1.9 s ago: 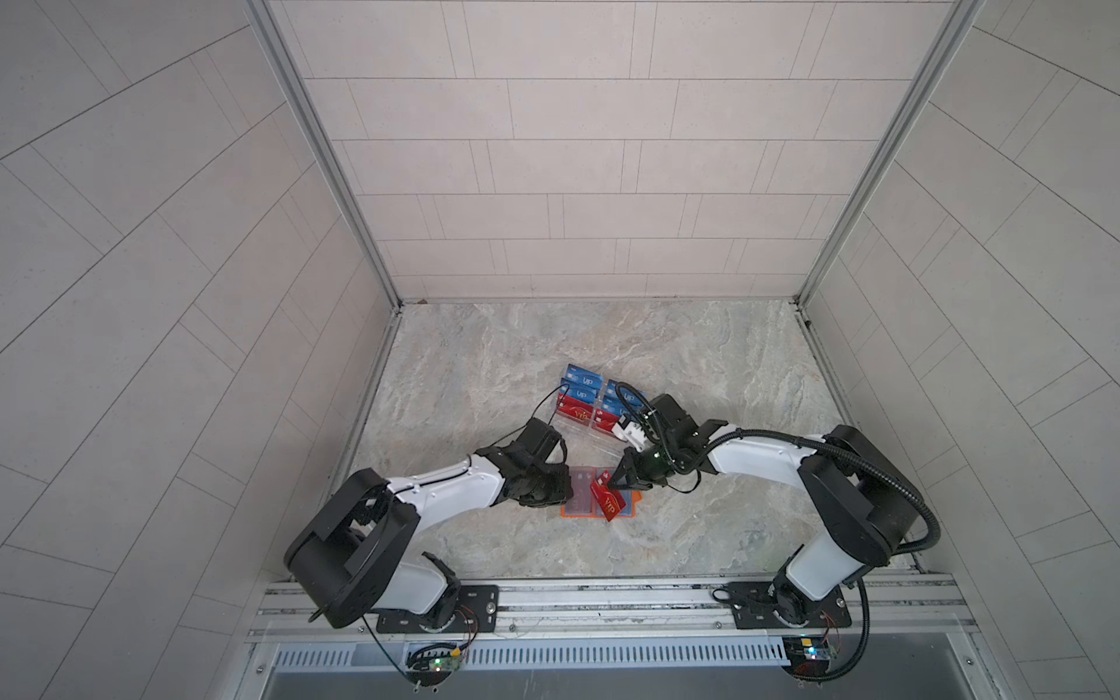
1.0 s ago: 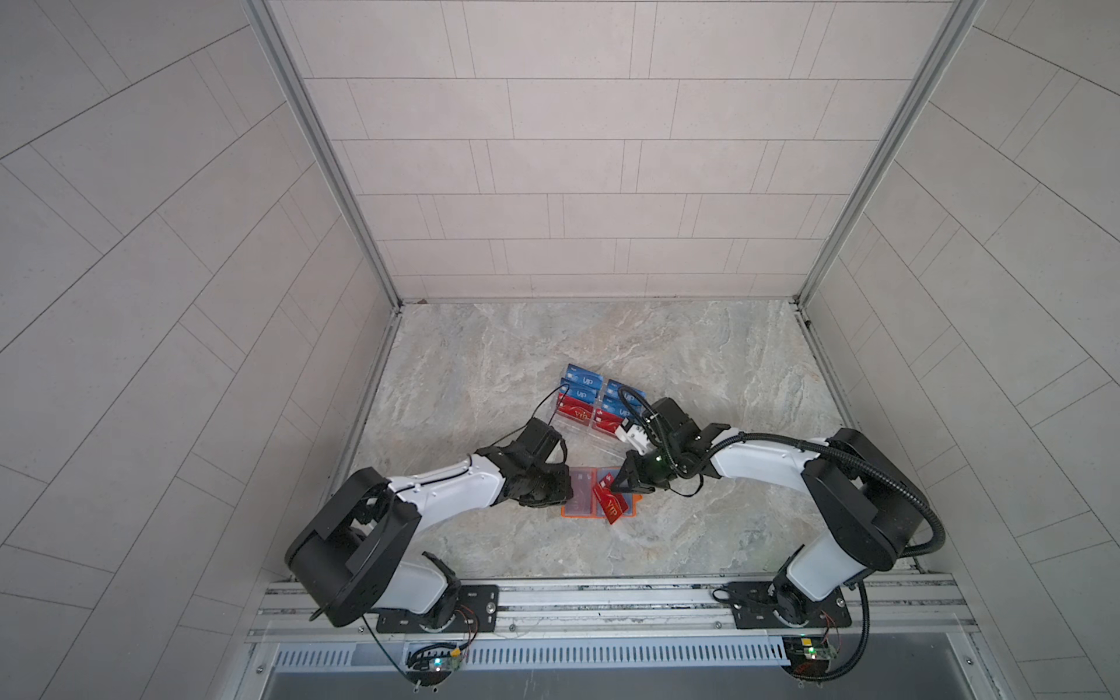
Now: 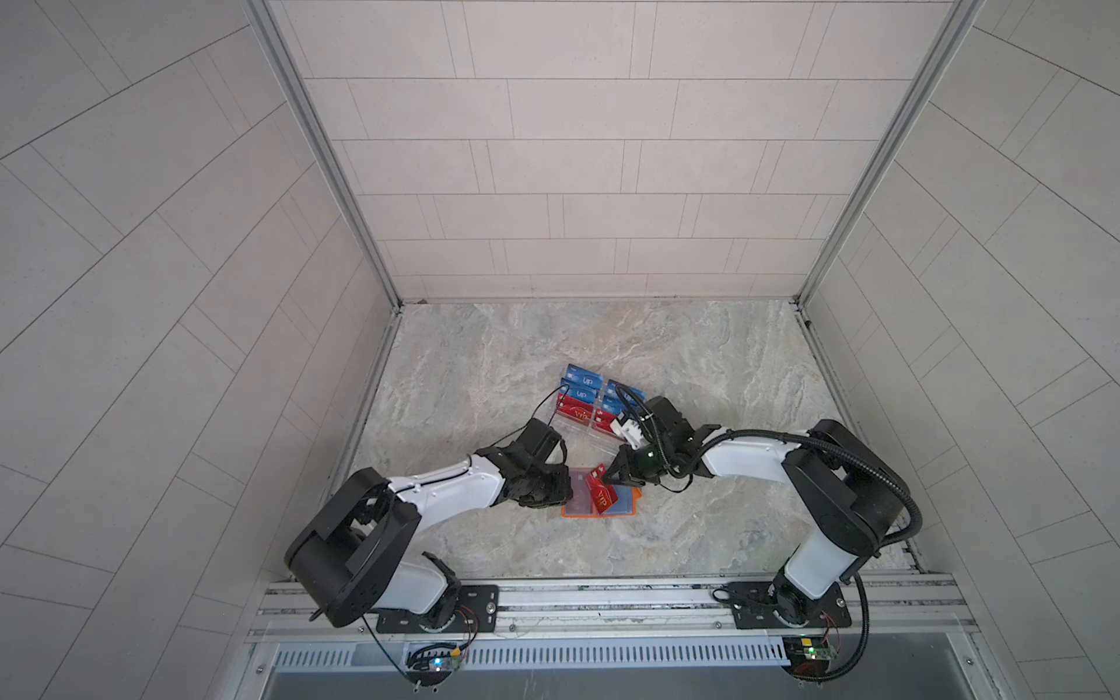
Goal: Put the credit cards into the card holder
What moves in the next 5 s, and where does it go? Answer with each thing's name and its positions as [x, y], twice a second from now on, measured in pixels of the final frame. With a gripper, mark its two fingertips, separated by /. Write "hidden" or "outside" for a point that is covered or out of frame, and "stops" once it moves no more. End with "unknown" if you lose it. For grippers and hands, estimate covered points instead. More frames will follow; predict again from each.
right gripper: [602, 480]/[605, 483] [599, 480]/[602, 483] [596, 480]/[600, 483] [596, 484]/[600, 489] [600, 488]/[603, 495] [591, 490]/[595, 495] [588, 487]/[592, 494] [587, 487]/[591, 494] [579, 488]/[583, 494] [576, 488]/[579, 494] [588, 488]/[591, 495]

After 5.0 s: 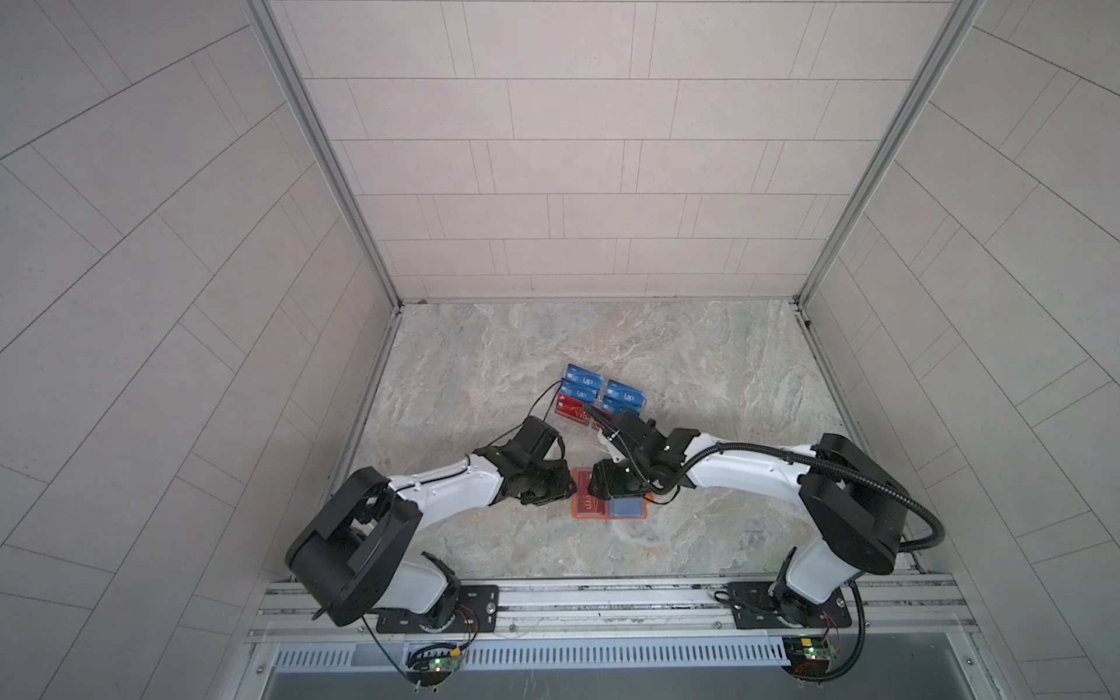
left gripper: [576, 494]/[576, 486] [585, 485]/[586, 476] [615, 483]/[616, 475] [620, 487]/[621, 480] stops
right gripper: [588, 488]/[591, 495] [607, 480]/[613, 486] [628, 490]/[633, 495] [628, 490]/[633, 495] [628, 490]/[633, 495] [628, 490]/[633, 495] [628, 490]/[633, 495] [628, 490]/[633, 495] [628, 490]/[633, 495] [633, 484]/[638, 491] [636, 484]/[641, 491]

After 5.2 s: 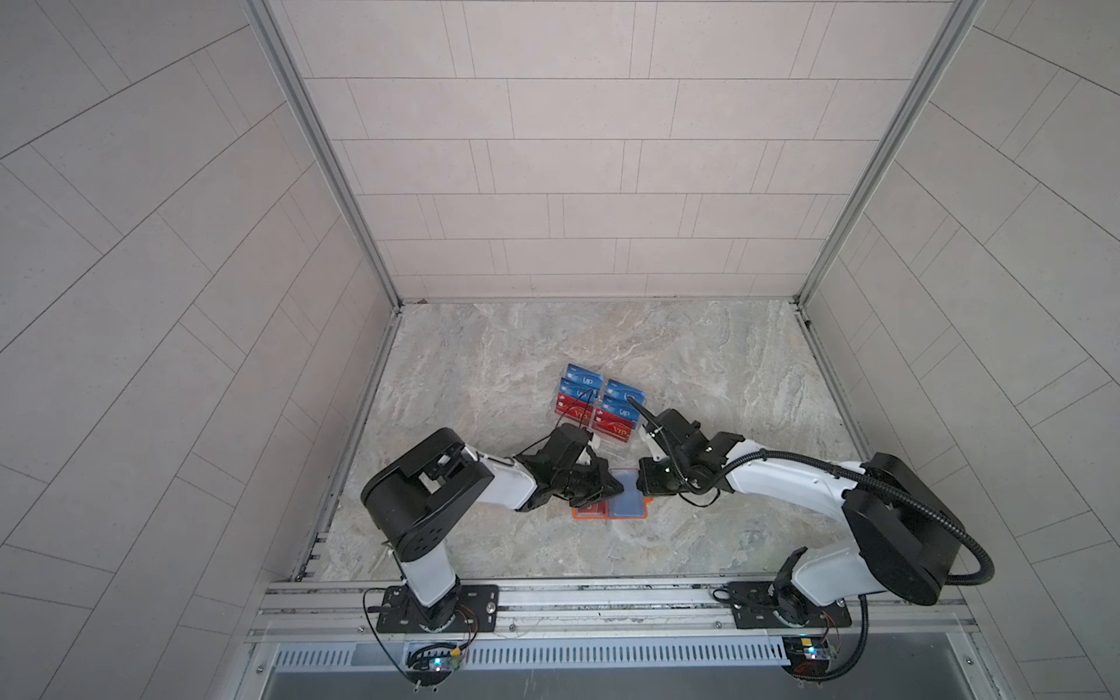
left gripper: [623, 492]/[623, 486] [623, 492]/[623, 486] [621, 492]/[621, 486] [620, 490]/[623, 482] [598, 487]/[602, 477] [571, 483]/[576, 473] [577, 489]/[581, 480] [595, 492]/[597, 485] stops
right gripper: [637, 485]/[642, 492] [637, 483]/[642, 490] [630, 485]/[633, 492] [624, 485]/[628, 490] [611, 489]/[615, 494] [595, 494]/[600, 499] [586, 487]/[591, 492] [591, 471]/[597, 476] [598, 444]/[604, 450] [604, 411]/[613, 418] [605, 407]/[614, 415]

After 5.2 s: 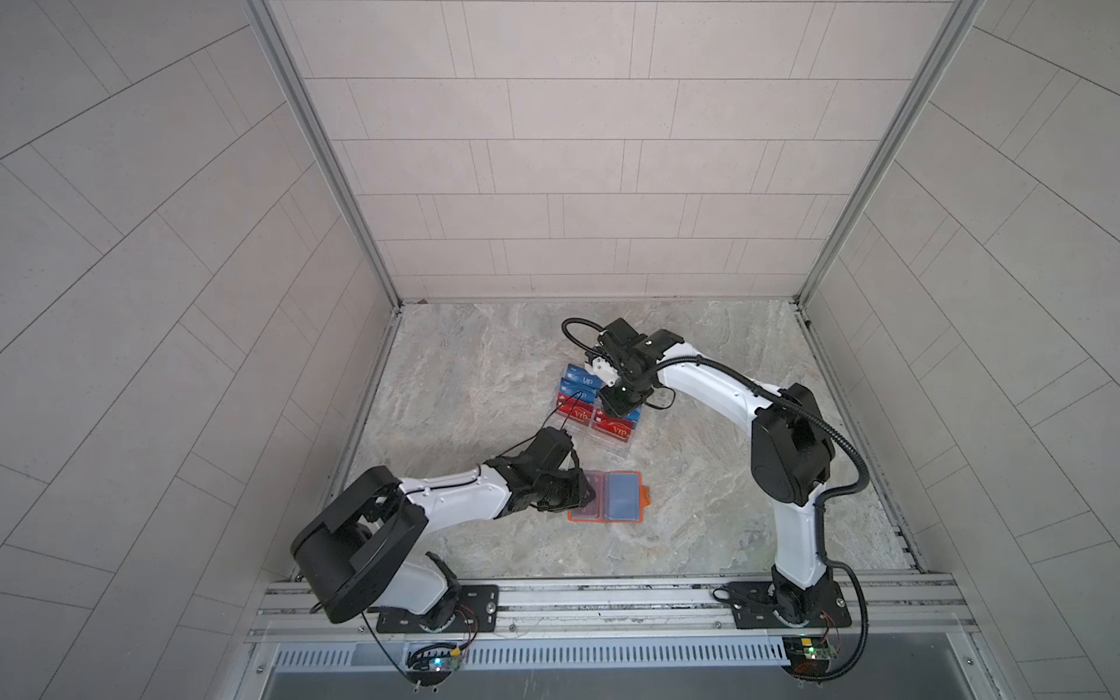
red credit card: [613, 425] [613, 425] [613, 425] [613, 425] [611, 425] [611, 424] [613, 413] [613, 454] [613, 494] [614, 506] [611, 504]
right gripper: [605, 408]/[614, 416] [602, 411]/[611, 420] [601, 415]/[609, 422] [602, 421]/[612, 428] [602, 420]/[613, 427] [604, 419]/[614, 426] [609, 404]/[619, 415] [611, 445]/[619, 453] [614, 485]/[618, 491] [616, 497]/[619, 502] [613, 495]/[616, 501]

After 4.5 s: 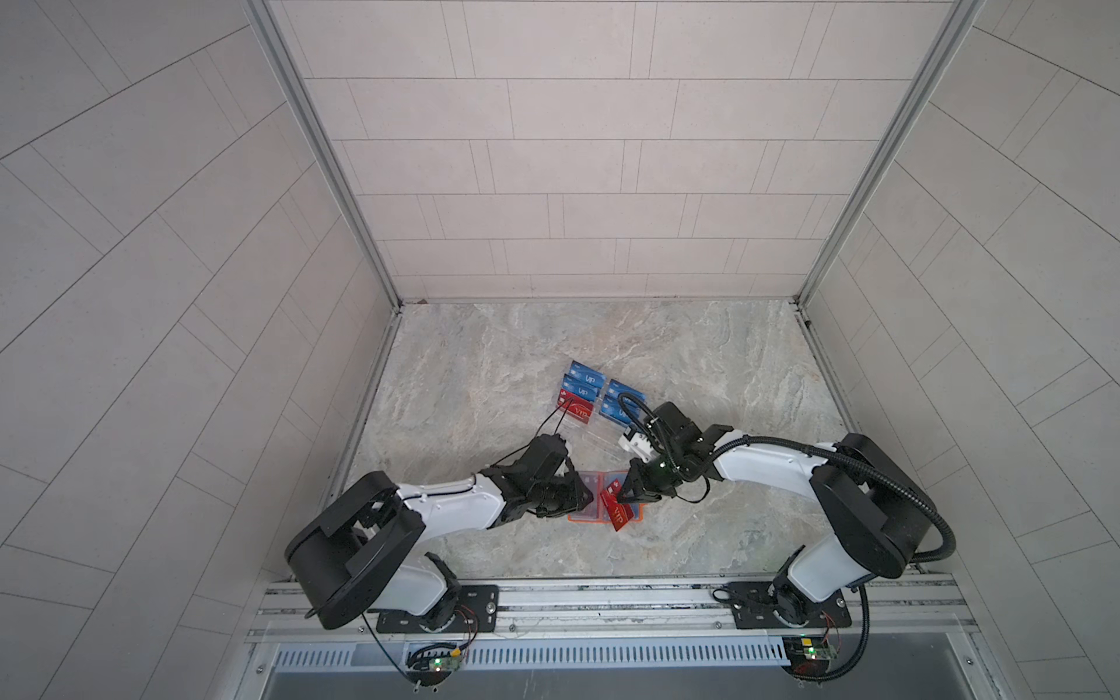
red credit card: [614, 506] [611, 504] [608, 498] [605, 493] [601, 491] [593, 490] [597, 491] [599, 492] [592, 494] stops
right gripper: [616, 497]/[619, 502] [613, 495]/[616, 501] [611, 490]/[614, 496] [608, 486]/[612, 491] [604, 485]/[608, 490] [599, 485]/[602, 490] [599, 490]/[603, 496] [597, 494]/[602, 501] [590, 497]/[595, 504] stops

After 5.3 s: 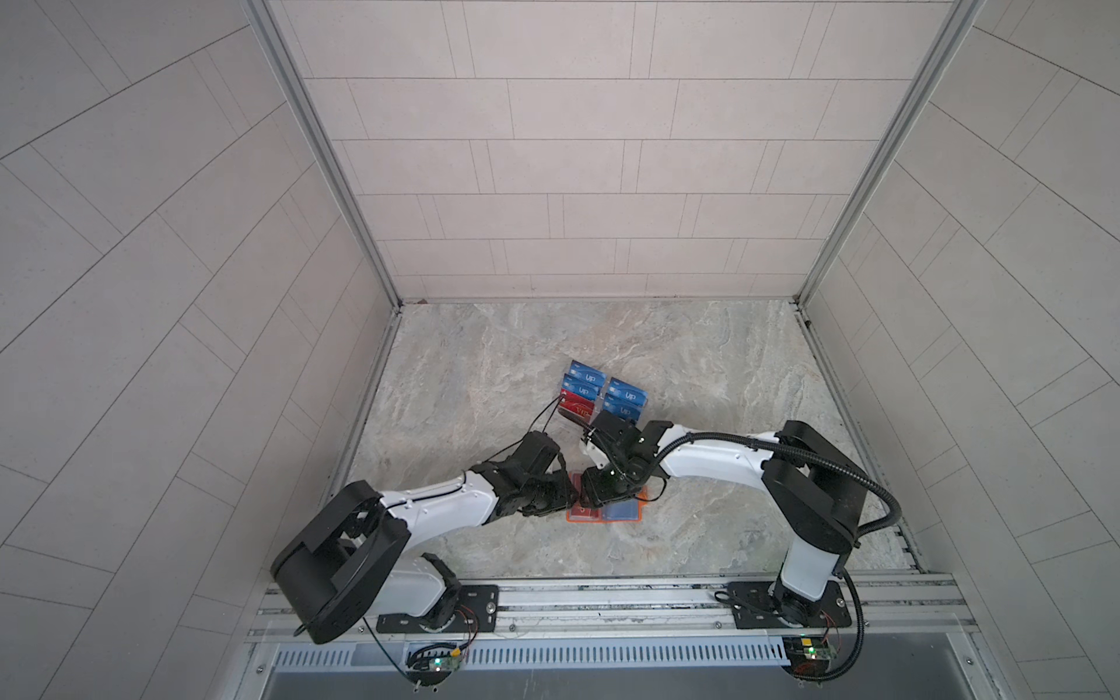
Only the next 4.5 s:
left gripper: [576, 502]/[577, 495] [574, 502]/[576, 495] [574, 504]/[576, 497] [590, 498]/[594, 491] [609, 493]/[614, 485] [620, 491]/[623, 484] stops
right gripper: [581, 499]/[588, 506] [579, 497]/[586, 504] [588, 487]/[595, 494] [608, 487]/[614, 494] [624, 489]/[629, 496] stops

